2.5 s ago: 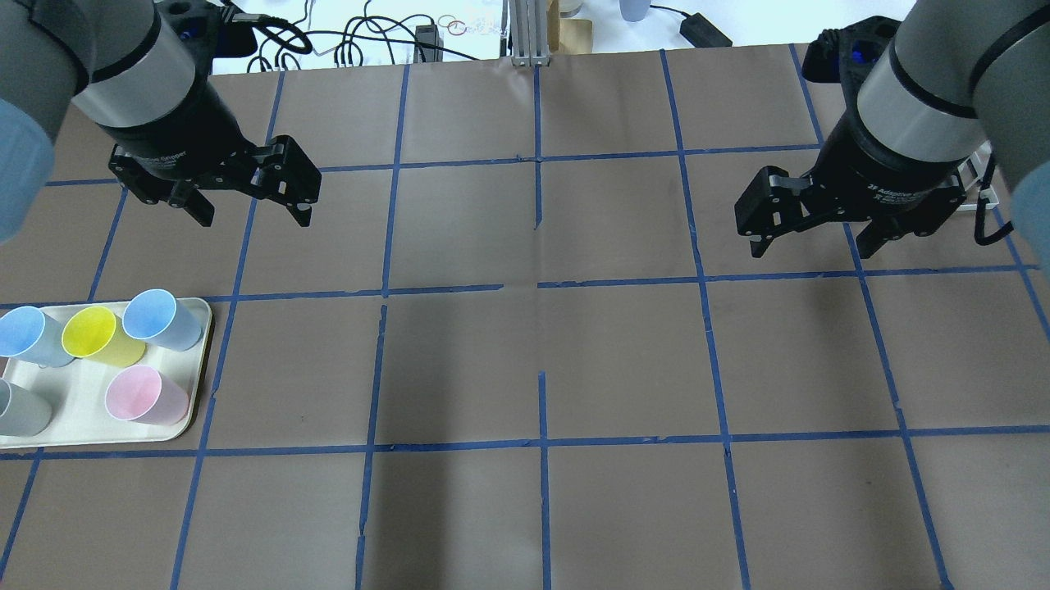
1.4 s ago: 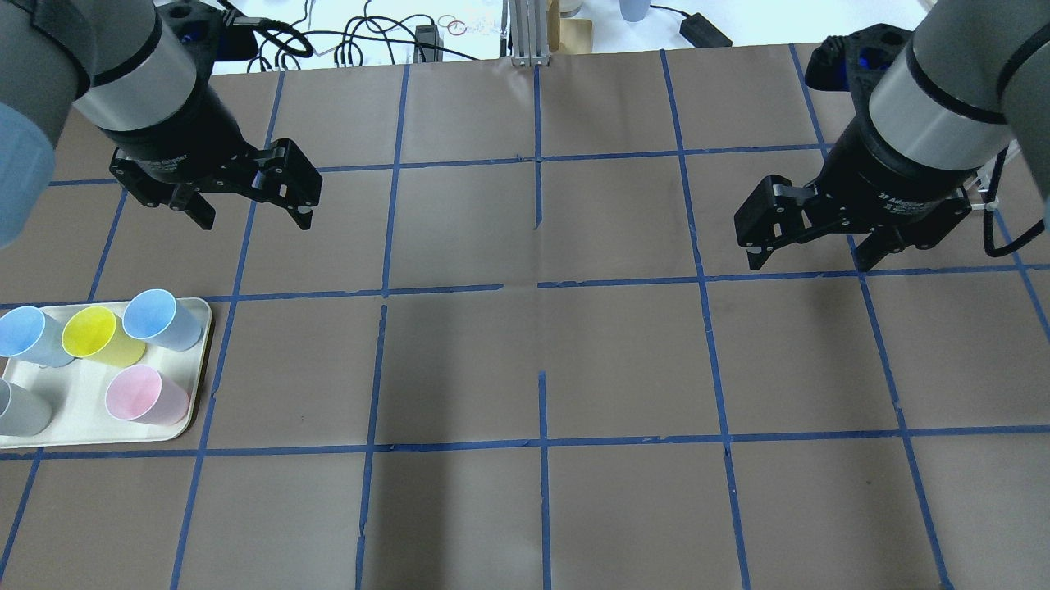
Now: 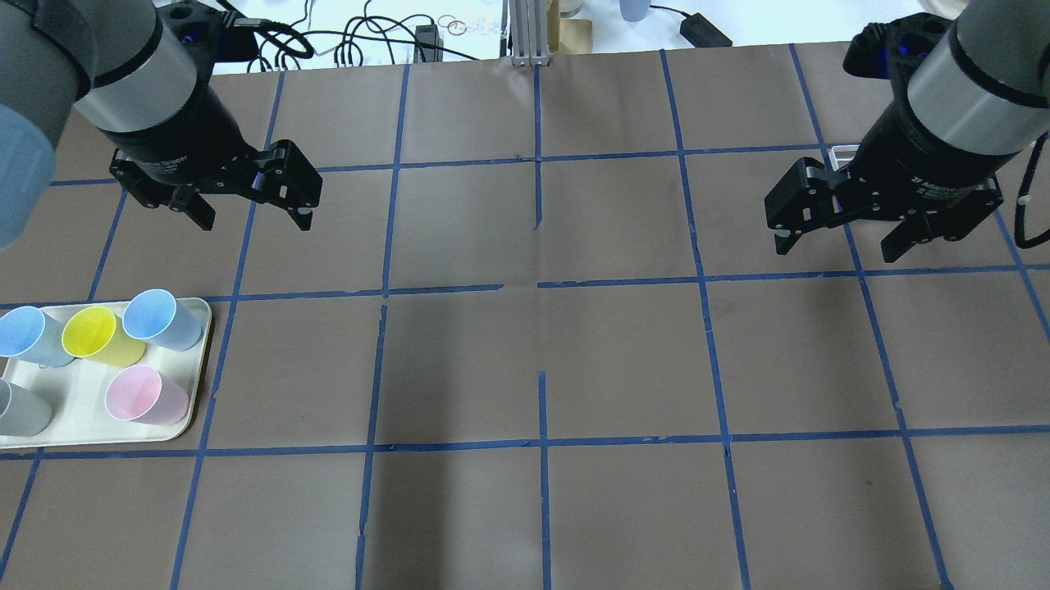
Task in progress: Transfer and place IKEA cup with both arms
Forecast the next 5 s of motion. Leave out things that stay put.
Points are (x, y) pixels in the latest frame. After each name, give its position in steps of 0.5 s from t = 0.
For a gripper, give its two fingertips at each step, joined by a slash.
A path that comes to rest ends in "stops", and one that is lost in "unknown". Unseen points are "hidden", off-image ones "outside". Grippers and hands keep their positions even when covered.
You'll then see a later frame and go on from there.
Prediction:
robot's right gripper: (786, 243)/(884, 251) (871, 194)/(963, 195) (923, 171)/(1001, 156) (928, 164)/(998, 147) (928, 160)/(994, 146) (920, 160)/(984, 146) (914, 163)/(977, 149) (909, 166)/(971, 153) (911, 167)/(967, 155) (917, 167)/(959, 158) (928, 156)/(971, 146)

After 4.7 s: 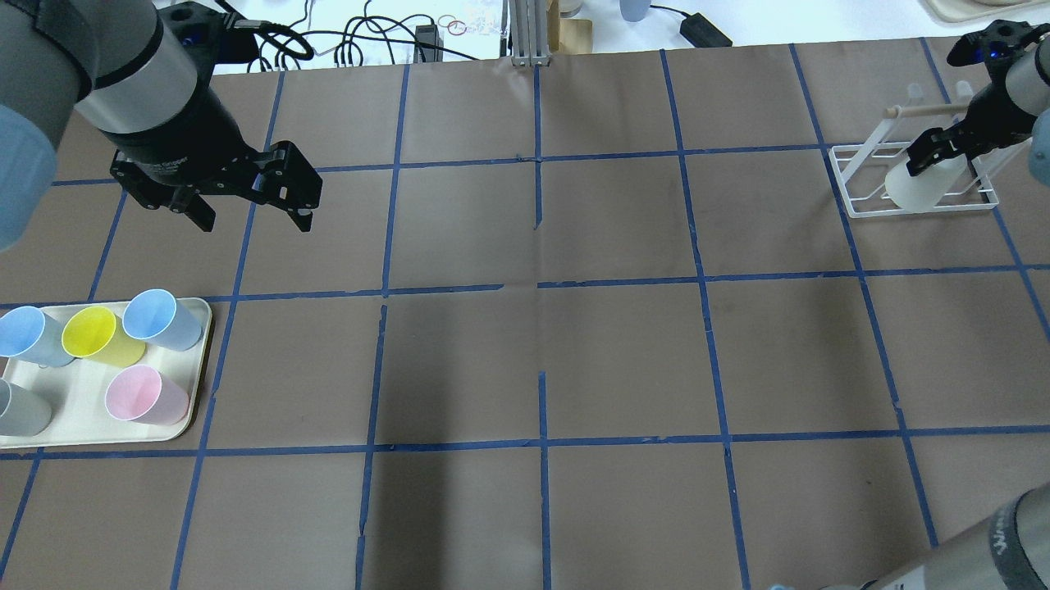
white cup: (924, 179) (943, 163) (972, 146) (922, 147) (794, 164) (668, 181) (591, 166) (552, 107) (549, 68) (538, 65) (520, 70)
robot's left gripper: (215, 223)/(303, 222) (215, 224)/(303, 223) (215, 223)/(303, 222) (214, 221)/(303, 220) (215, 221)/(304, 219) (267, 230)/(346, 226) (338, 215)/(393, 188) (411, 159)/(434, 99) (434, 99)/(435, 14) (437, 80)/outside (443, 74)/outside
robot's right gripper: (919, 165)/(961, 156) (936, 147)/(981, 137) (964, 129)/(1014, 117) (937, 117)/(990, 102) (768, 133)/(821, 126) (649, 162)/(703, 162) (575, 148)/(625, 166) (559, 55)/(587, 113) (567, 26)/(570, 98) (563, 24)/(558, 98) (543, 33)/(540, 107)

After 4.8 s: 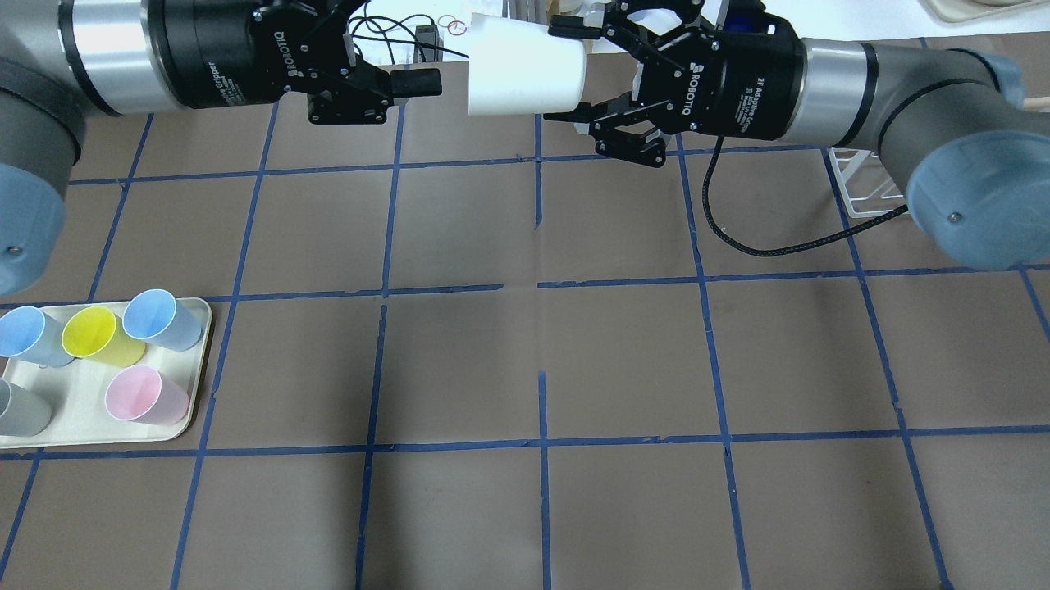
white cup: (525, 67) (510, 76) (496, 84) (497, 85) (500, 85) (504, 86) (465, 123) (350, 201) (174, 280) (70, 338) (54, 368)
robot's left gripper: (442, 76)/outside (450, 80)/outside (471, 93)/outside (489, 68)/(491, 33) (491, 54)/(491, 48) (491, 52)/(491, 47) (475, 84)/(476, 80) (369, 178)/(372, 176) (197, 266)/(200, 266) (41, 355)/(44, 355) (29, 387)/(32, 387)
robot's right gripper: (547, 31)/(543, 105) (536, 37)/(534, 111) (516, 46)/(516, 120) (515, 44)/(514, 119) (515, 43)/(515, 118) (547, 15)/(542, 124) outside/(639, 93) (683, 69)/(712, 155) (708, 135)/(766, 204) (726, 213)/(814, 246) (750, 249)/(846, 261)

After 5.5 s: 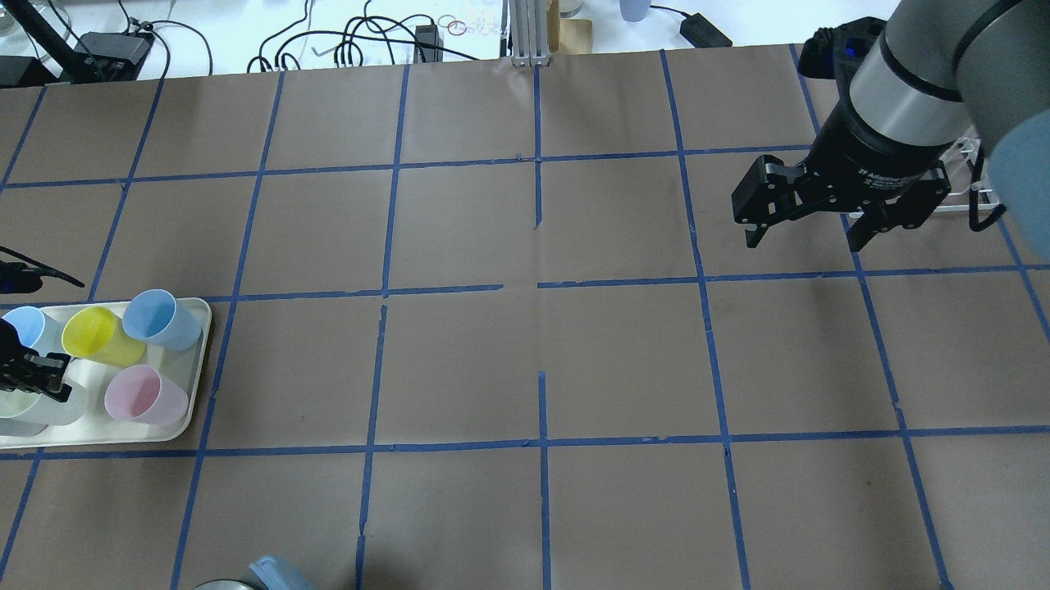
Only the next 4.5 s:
white cup: (38, 400) (57, 400) (67, 400) stops
robot's left gripper: (59, 394)/(61, 394) (77, 398)/(81, 398) (26, 387)/(83, 386) outside/(36, 345) (47, 275)/(132, 270) (146, 249)/(231, 247) (165, 246)/(248, 243) (216, 240)/(300, 231) (251, 229)/(336, 224) (251, 226)/(336, 221)

